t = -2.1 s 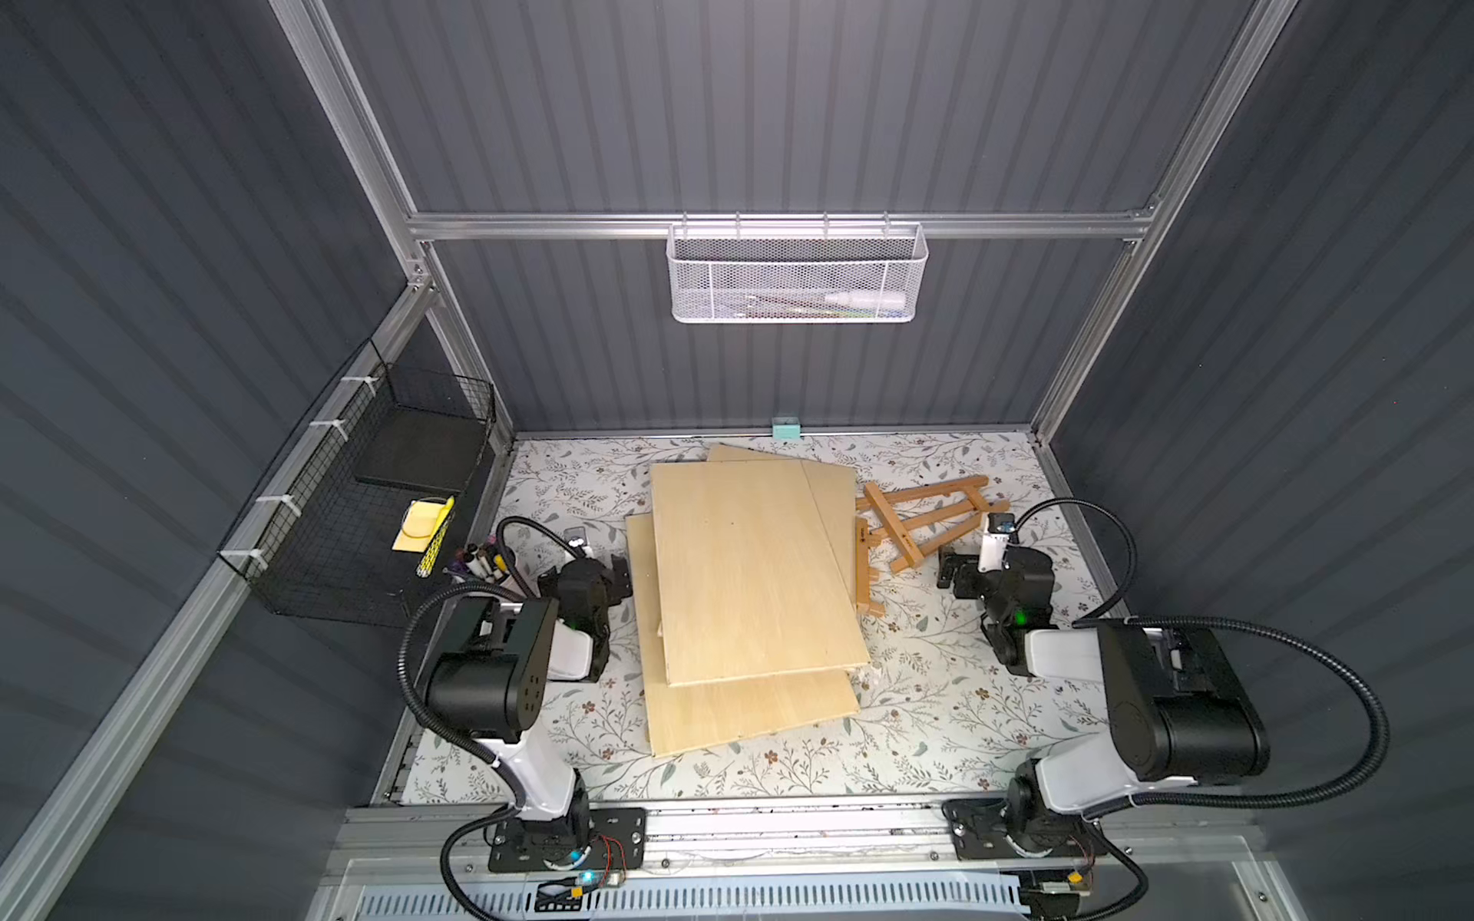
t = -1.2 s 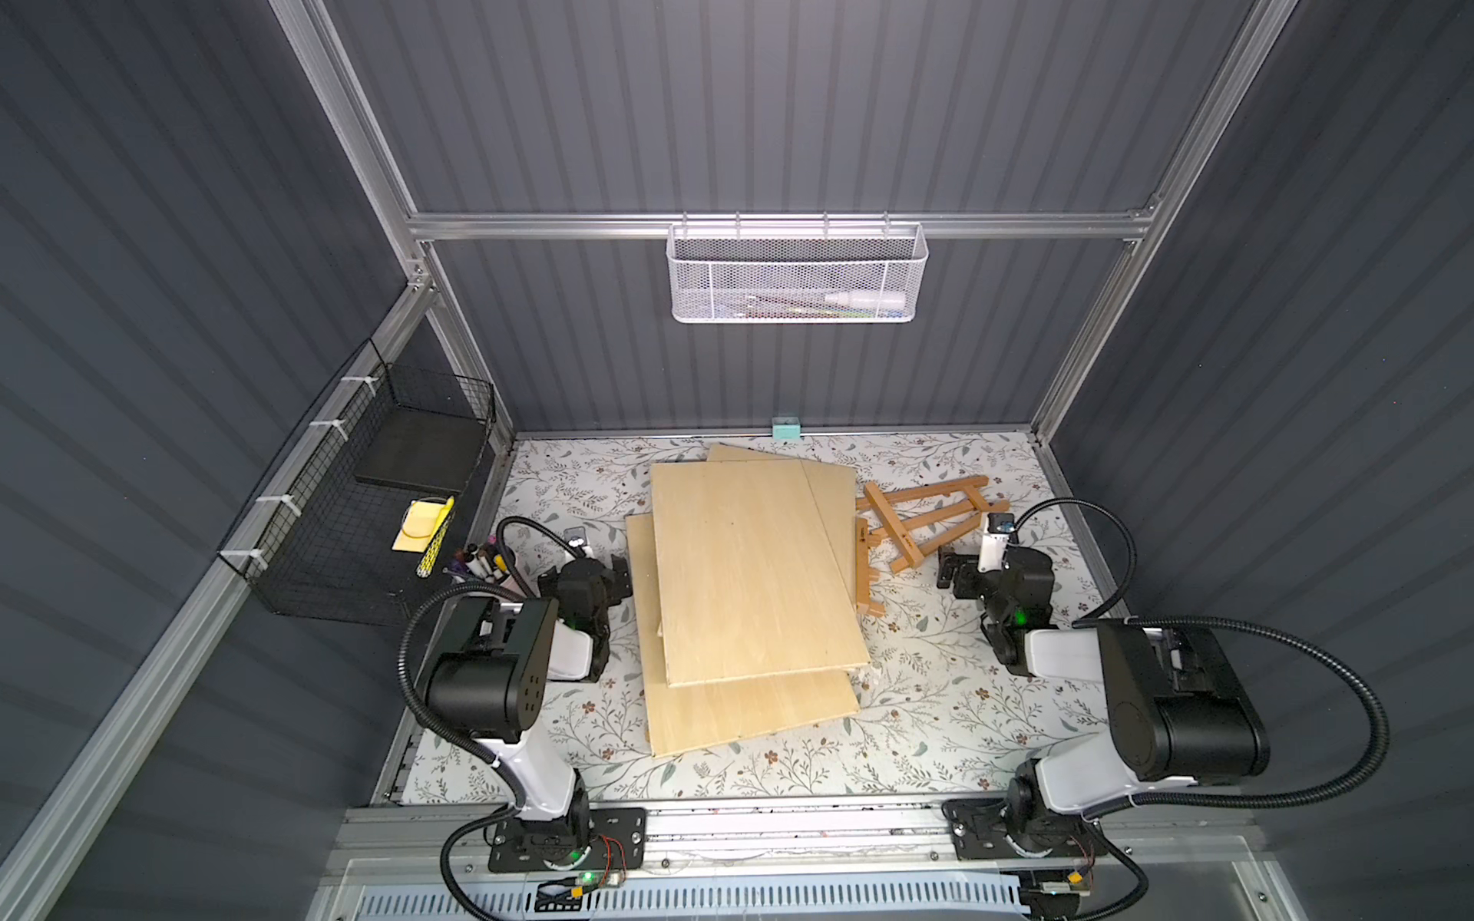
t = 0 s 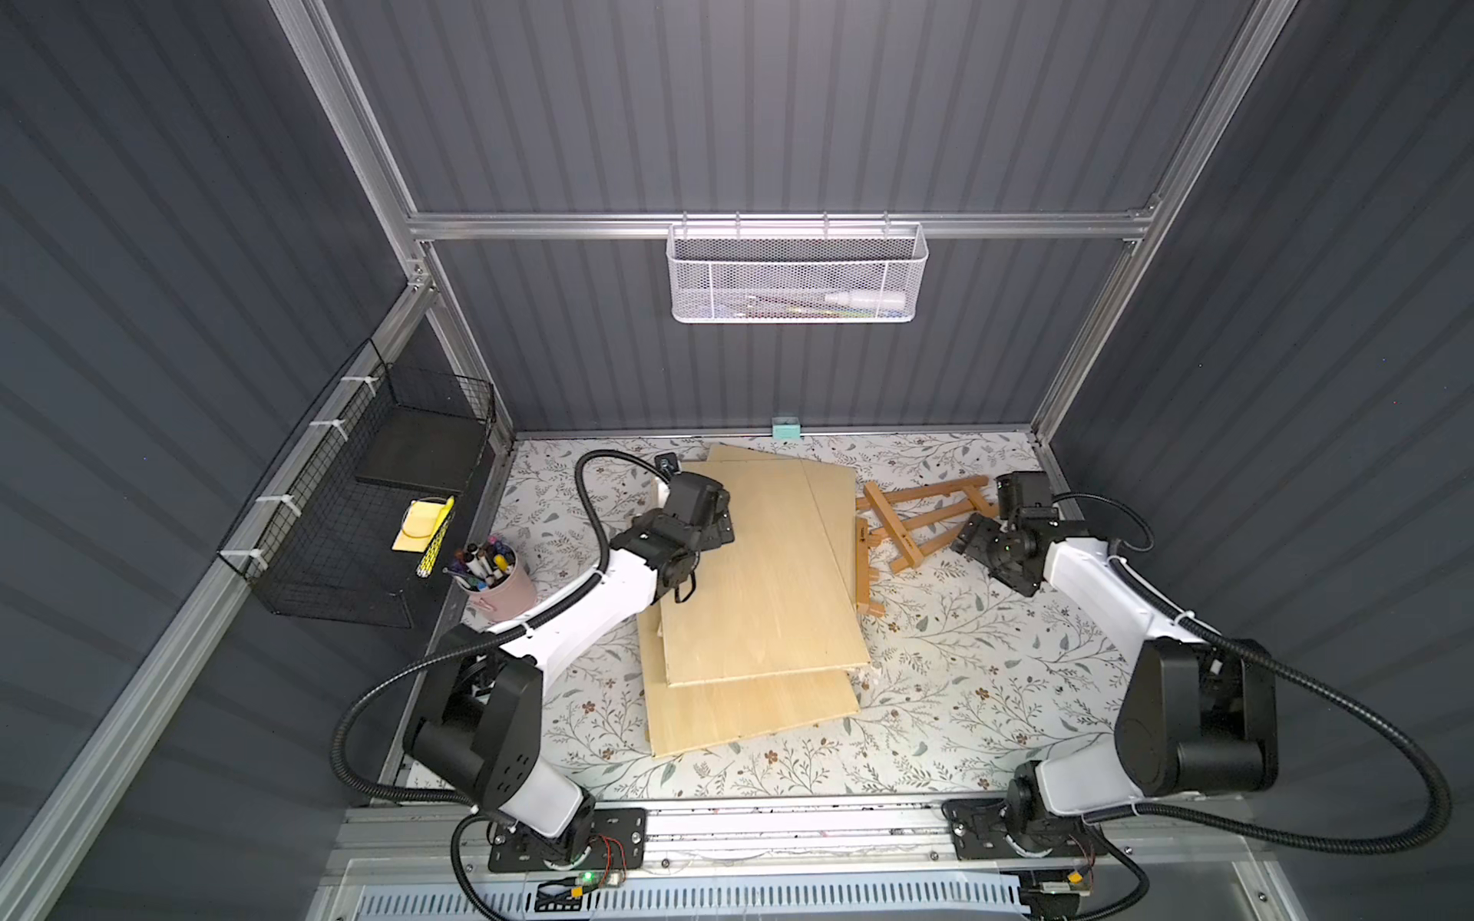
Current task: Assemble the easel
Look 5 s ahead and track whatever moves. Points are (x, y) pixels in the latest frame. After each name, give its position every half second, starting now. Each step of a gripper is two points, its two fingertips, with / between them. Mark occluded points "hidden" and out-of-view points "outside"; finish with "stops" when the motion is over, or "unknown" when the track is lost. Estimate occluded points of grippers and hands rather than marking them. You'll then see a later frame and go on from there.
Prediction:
small wooden easel: (928, 516) (928, 516) (930, 517) (948, 512) (986, 497) (947, 489) (914, 479) (900, 480) (904, 476) (938, 469) (1014, 459)
robot's left gripper: (661, 523)/(717, 512) (670, 544)/(725, 536) (669, 544)/(725, 537) (670, 539)/(727, 531) (690, 535)/(747, 532) (804, 525)/(852, 534) (844, 518)/(883, 530) (827, 511)/(870, 517) (797, 507)/(842, 504) (779, 512)/(826, 508) (708, 520)/(762, 508)
robot's right gripper: (964, 543)/(1009, 571) (946, 528)/(983, 552) (933, 540)/(964, 558) (948, 544)/(959, 550) (1010, 524)/(1017, 530) (970, 513)/(976, 520) (927, 502)/(933, 509) (916, 499)/(921, 506) (914, 502)/(920, 509) (948, 488)/(954, 494) (1044, 487)/(1056, 491)

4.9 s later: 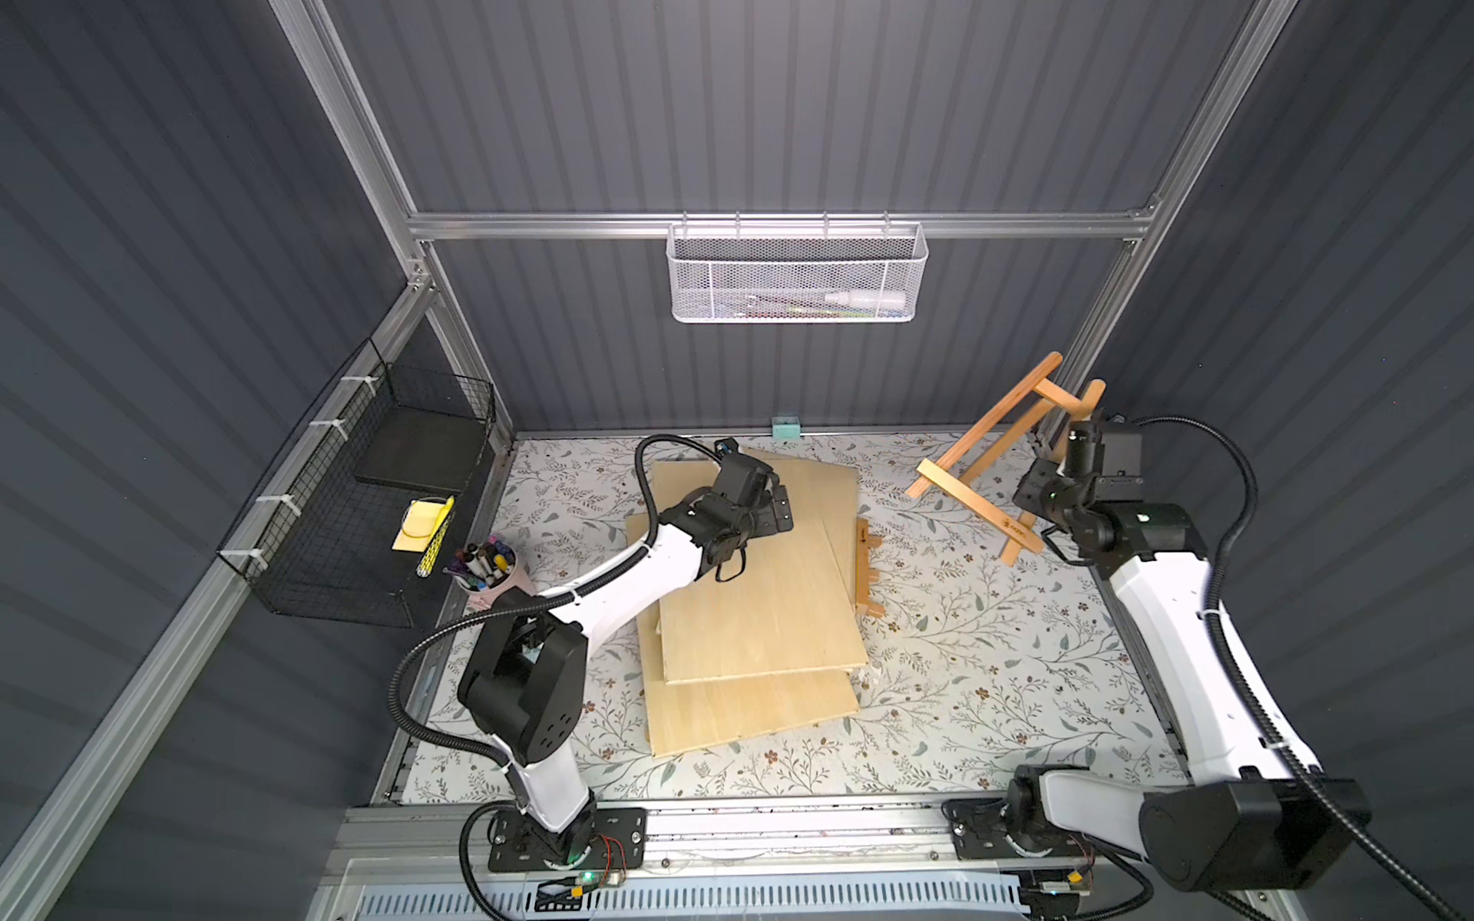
small wooden easel: (1013, 456) (1016, 472) (988, 479) (987, 487) stops
light plywood board: (751, 569) (751, 569) (751, 569) (751, 569) (751, 569) (751, 569) (744, 562) (752, 548) (764, 536) (776, 523) (785, 513)
robot's left gripper: (726, 511)/(779, 502) (672, 532)/(728, 518) (649, 536)/(706, 520) (644, 543)/(701, 525) (627, 552)/(681, 530) (643, 559)/(694, 539) (658, 566)/(704, 547) (663, 545)/(696, 531) (686, 505)/(711, 495) (715, 498)/(722, 495) (733, 469)/(737, 467)
robot's right gripper: (1035, 481)/(1045, 486) (1040, 498)/(1050, 502) (1006, 500)/(1014, 505) (982, 516)/(1012, 535) (947, 538)/(989, 561) (811, 544)/(848, 550) (793, 553)/(827, 561) (788, 550)/(822, 557) (777, 538)/(810, 545) (769, 523)/(801, 528) (764, 573)/(793, 546)

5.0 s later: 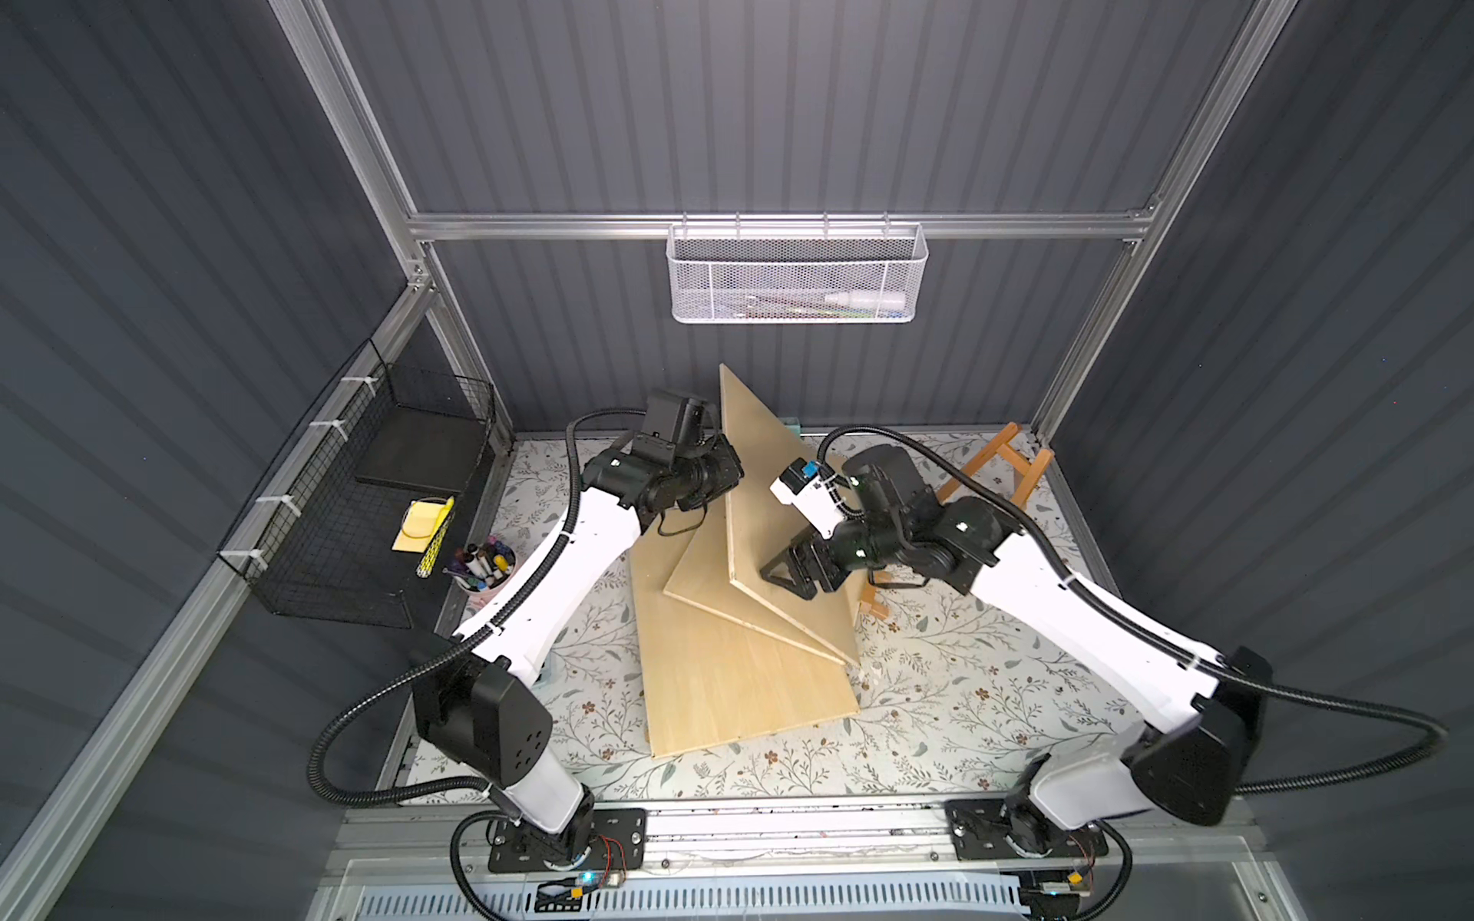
light plywood board: (785, 513) (783, 509) (777, 507) (776, 507) (789, 492) (809, 469) (839, 464) (877, 459) (914, 454) (946, 472) (960, 476)
robot's left gripper: (733, 469)/(737, 467) (733, 460)/(736, 458) (729, 461)/(732, 458) (728, 459)/(731, 456) (717, 438)/(753, 394) (690, 448)/(730, 405) (700, 471)/(740, 432) (708, 486)/(747, 449) (708, 487)/(747, 450) (709, 489)/(748, 452) (720, 485)/(762, 450)
robot's right gripper: (764, 573)/(793, 546) (754, 610)/(782, 564) (765, 567)/(790, 534) (771, 554)/(780, 543) (806, 522)/(812, 516) (862, 484)/(866, 481) (893, 470)/(896, 467) (936, 451)/(940, 448) (956, 441)/(959, 439) (999, 459)/(1004, 457) (1022, 479)/(1026, 478)

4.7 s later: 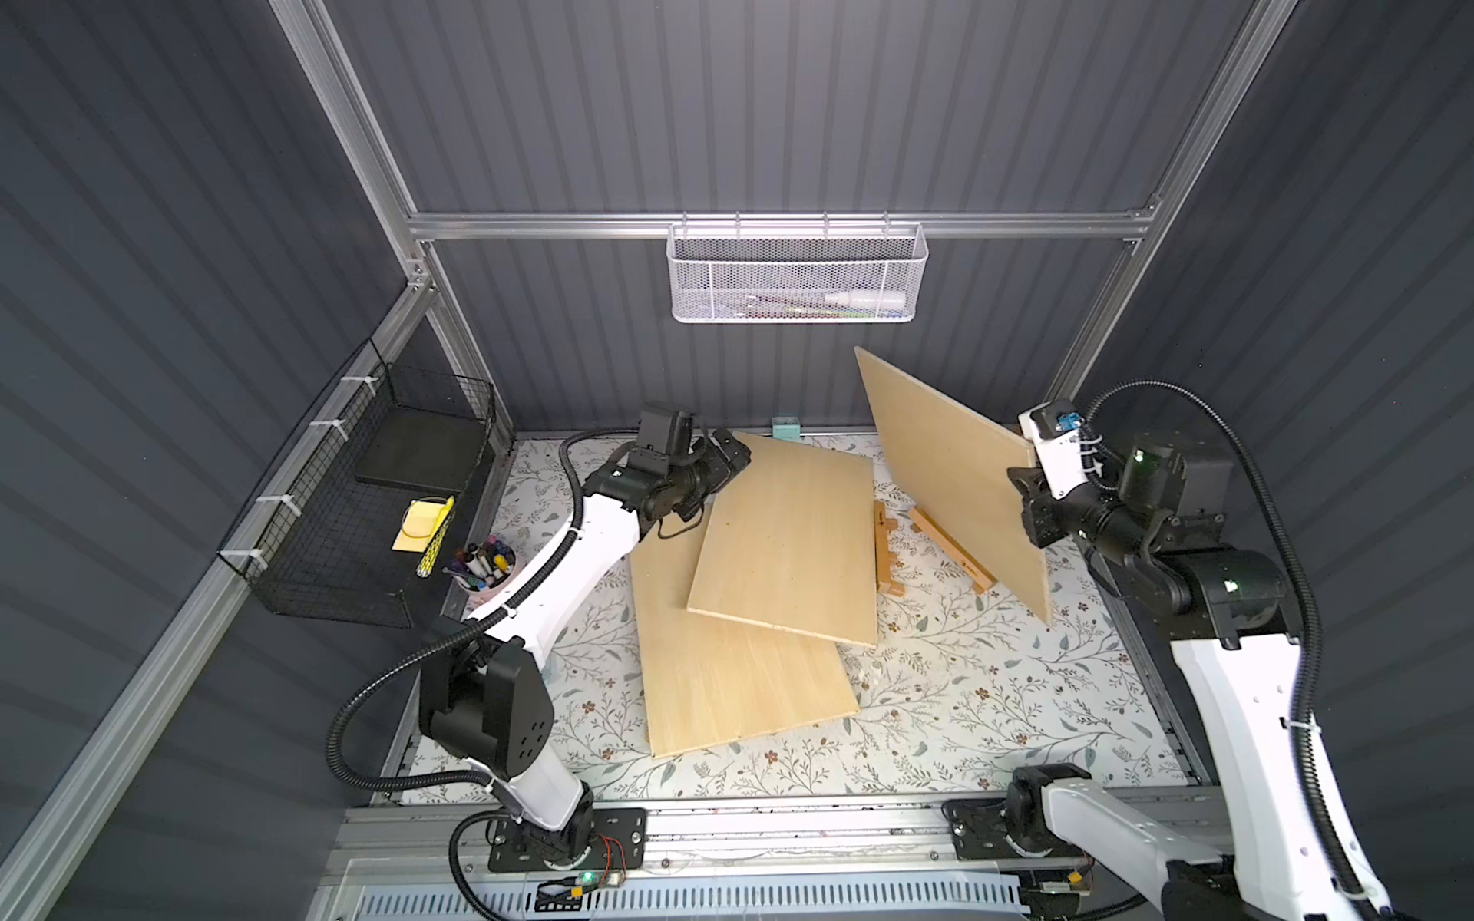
robot's left gripper: (709, 489)/(749, 452) (739, 484)/(783, 453) (890, 540)/(931, 517) (922, 530)/(948, 504) (918, 530)/(937, 507) (918, 521)/(931, 504) (922, 519)/(931, 507) (916, 525)/(929, 515) (910, 530)/(935, 514) (933, 547)/(952, 524) (951, 571)/(969, 550)
robot's right gripper: (1011, 471)/(1015, 468) (1025, 480)/(1029, 478) (1027, 477)/(1031, 475) (1031, 473)/(1035, 472) (1027, 469)/(1031, 468) (1019, 467)/(1023, 466) (1030, 456)/(1034, 456) (1032, 448)/(1036, 447) (1024, 414)/(1028, 413) (1024, 405)/(1028, 403) (1017, 415)/(1021, 414)

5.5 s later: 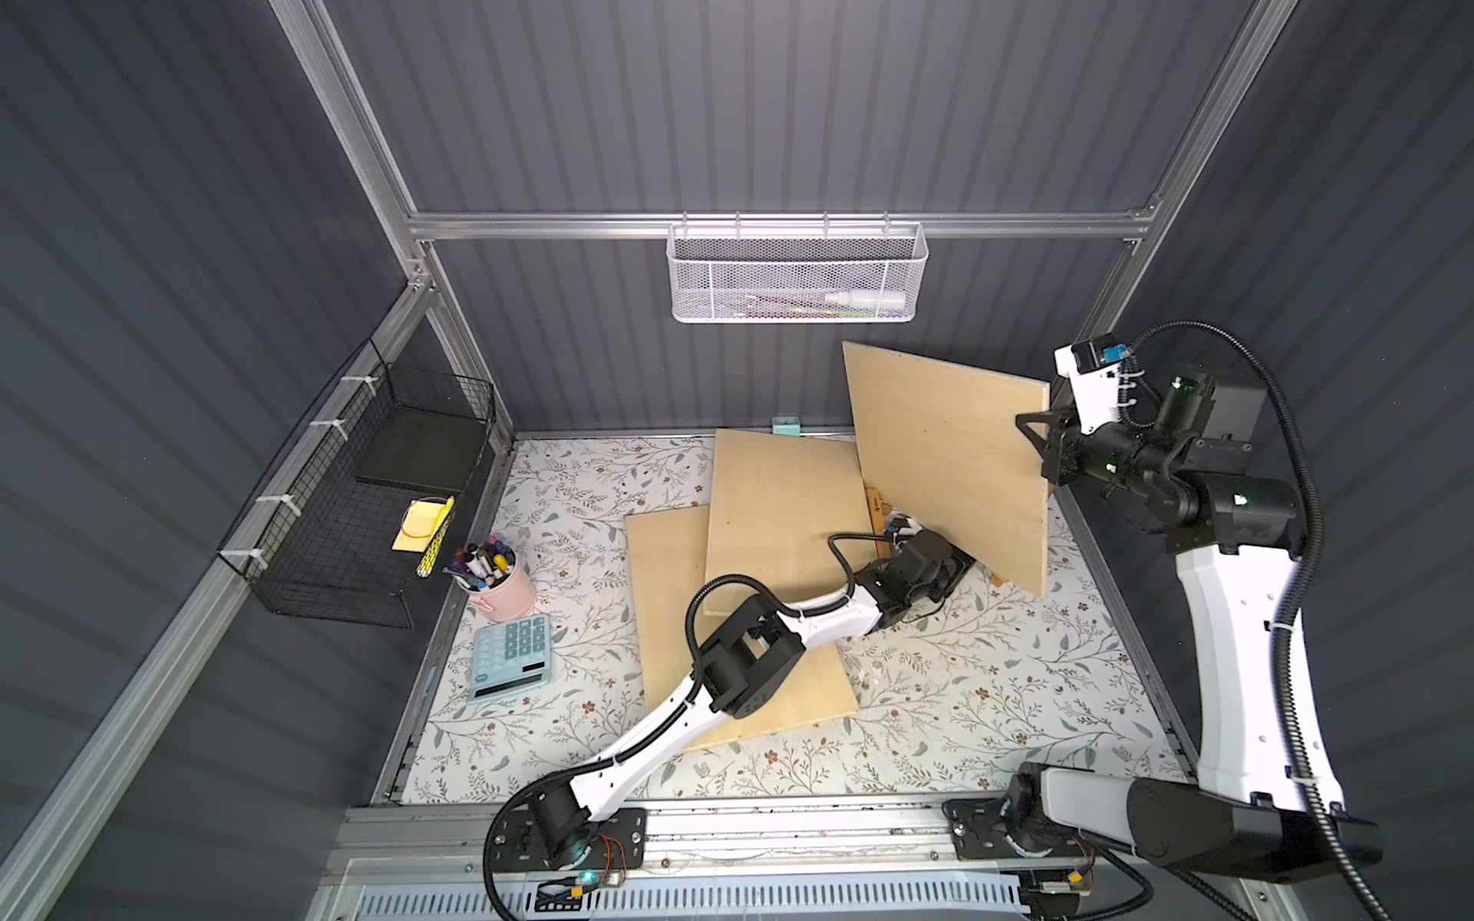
small wooden easel: (988, 497) (988, 497) (988, 497) (983, 497) (966, 495) (948, 493) (944, 493) (946, 494) (954, 497) (968, 503) (982, 506)
light plywood board: (790, 527) (790, 527) (790, 526) (789, 526) (776, 523) (758, 518) stops
small wooden easel: (836, 532) (836, 532) (836, 532) (834, 531) (821, 530) (804, 530) stops
robot's left gripper: (962, 561)/(977, 541) (966, 556)/(980, 537) (966, 550)/(975, 535) (964, 545)/(969, 538) (923, 540)/(929, 533) (889, 533)/(900, 524) (876, 548)/(899, 531) (885, 550)/(907, 534) (894, 551)/(915, 535) (910, 562)/(925, 548) (933, 561)/(941, 555)
robot's right gripper: (1017, 419)/(1021, 417) (1016, 418)/(1020, 416) (1012, 415)/(1016, 414) (1009, 413)/(1012, 412) (1010, 410)/(1014, 409) (1010, 439)/(1014, 438) (1009, 452)/(1012, 452) (999, 447)/(1003, 447) (997, 435)/(1002, 435) (1006, 403)/(1010, 402) (1015, 375)/(1019, 374)

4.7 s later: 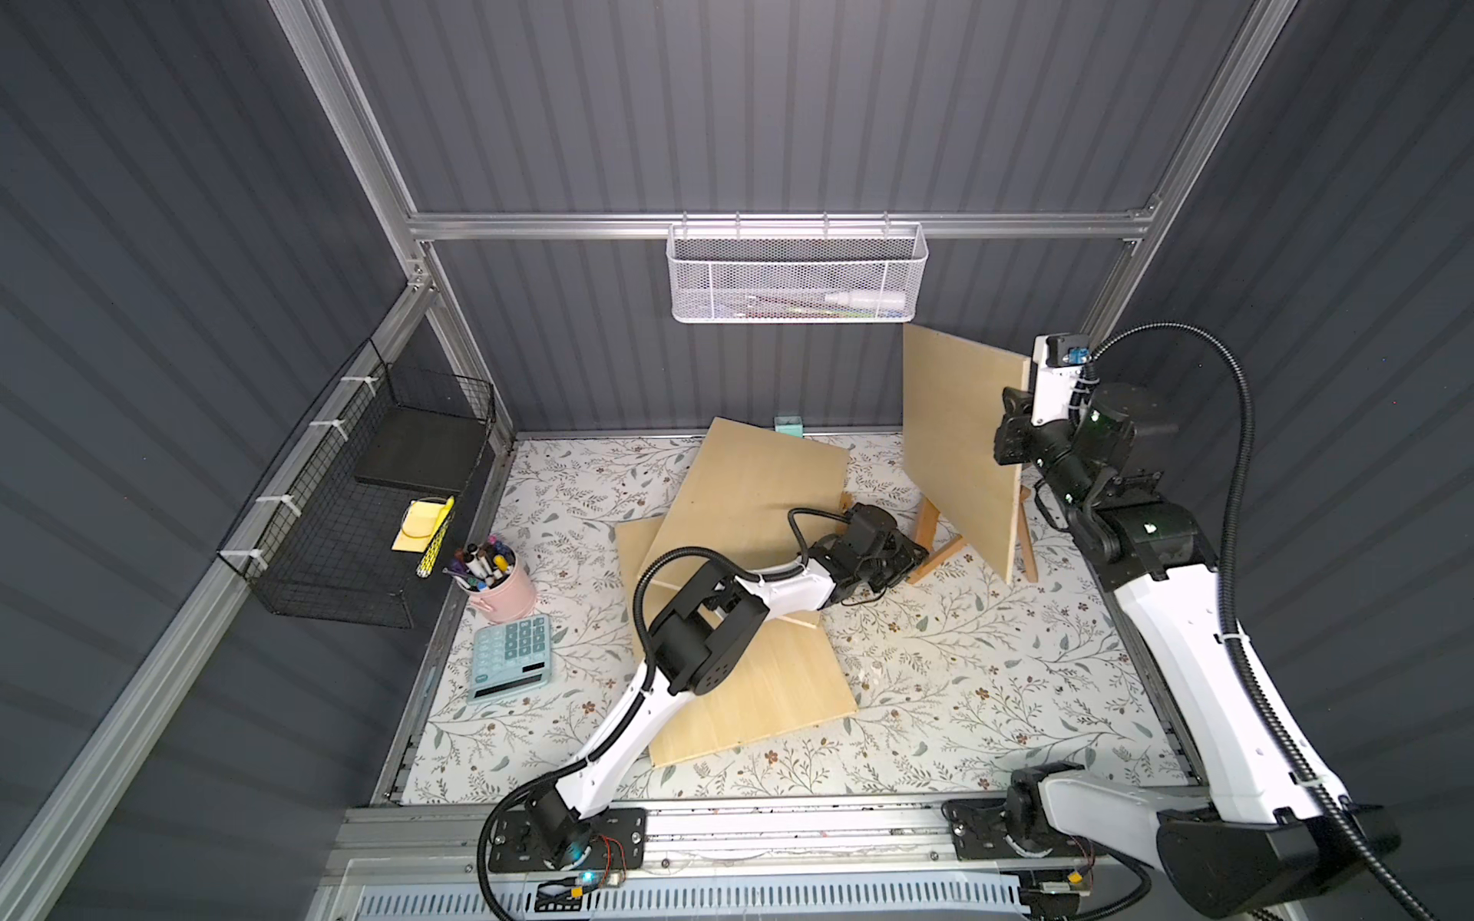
light plywood board: (963, 447) (972, 442) (979, 428) (974, 456) (972, 460) (978, 469) (993, 477) (1006, 487) stops
robot's left gripper: (918, 562)/(929, 552) (936, 561)/(943, 555) (936, 560)/(943, 554) (923, 552)/(930, 546) (904, 566)/(926, 540) (891, 570)/(924, 536) (877, 528)/(922, 504) (859, 481)/(915, 468) (796, 497)/(848, 483) (725, 497)/(779, 480) (701, 505)/(755, 487)
robot's right gripper: (1010, 389)/(1014, 388) (1014, 369)/(1019, 368) (1012, 347)/(1017, 346) (1029, 408)/(1034, 408) (1020, 473)/(1024, 473) (1025, 505)/(1030, 506) (1031, 535)/(1036, 536) (1016, 560)/(1067, 574) (1111, 544)/(1197, 583) (923, 445)/(992, 435) (841, 537)/(894, 537)

